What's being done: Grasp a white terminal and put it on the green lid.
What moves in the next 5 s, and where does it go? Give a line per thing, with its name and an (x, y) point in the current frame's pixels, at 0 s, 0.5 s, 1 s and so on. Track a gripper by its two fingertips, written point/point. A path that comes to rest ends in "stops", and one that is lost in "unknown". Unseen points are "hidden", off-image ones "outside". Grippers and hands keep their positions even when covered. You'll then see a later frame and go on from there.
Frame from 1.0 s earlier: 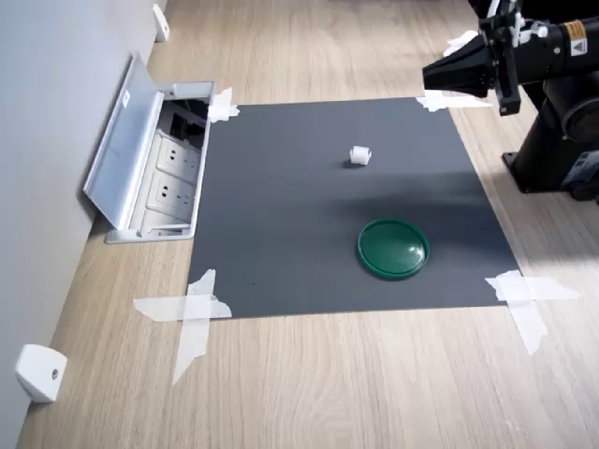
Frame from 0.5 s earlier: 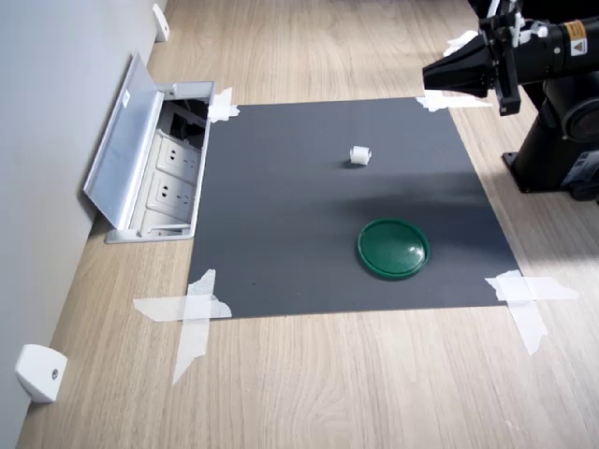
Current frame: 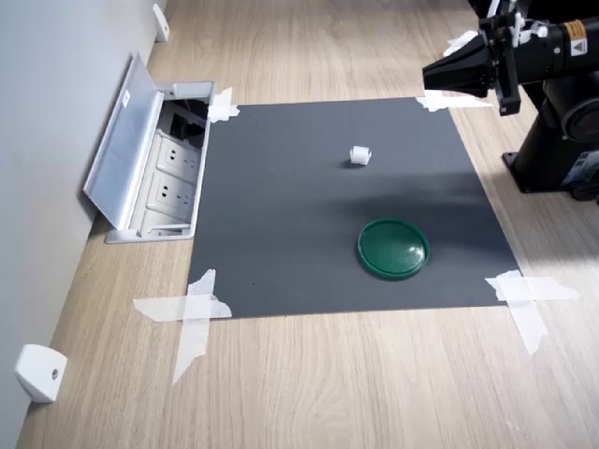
black robot gripper: (424, 82)/(423, 76) (420, 74)/(419, 67) (416, 66)/(414, 58) (407, 68)/(403, 58) (390, 87)/(381, 69) (374, 107)/(360, 81) (357, 138)/(341, 110) (342, 164)/(328, 139) (335, 169)/(323, 146) (337, 164)/(326, 140) (353, 150)/(339, 126)

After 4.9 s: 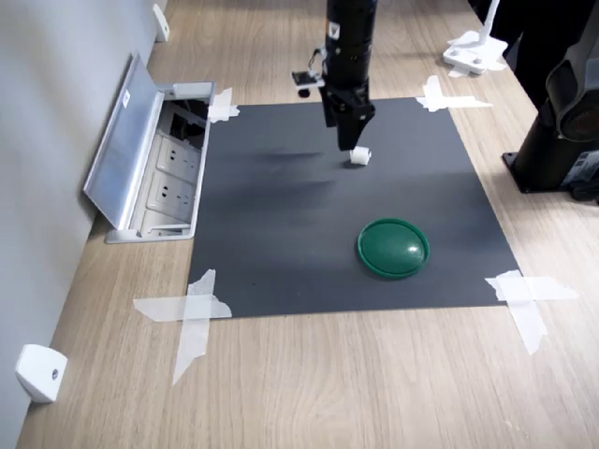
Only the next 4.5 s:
white terminal: (360, 155) (360, 155) (360, 155) (360, 155) (375, 186) (388, 224) (389, 236) stops
black robot gripper: (346, 150)/(333, 125) (378, 151)/(363, 126) (367, 167)/(354, 144) (363, 166)/(357, 155) (381, 199)/(371, 191) (395, 236)/(383, 229) (406, 251)/(370, 231) (380, 223)/(363, 214) (384, 134)/(377, 127) (392, 73)/(387, 65)

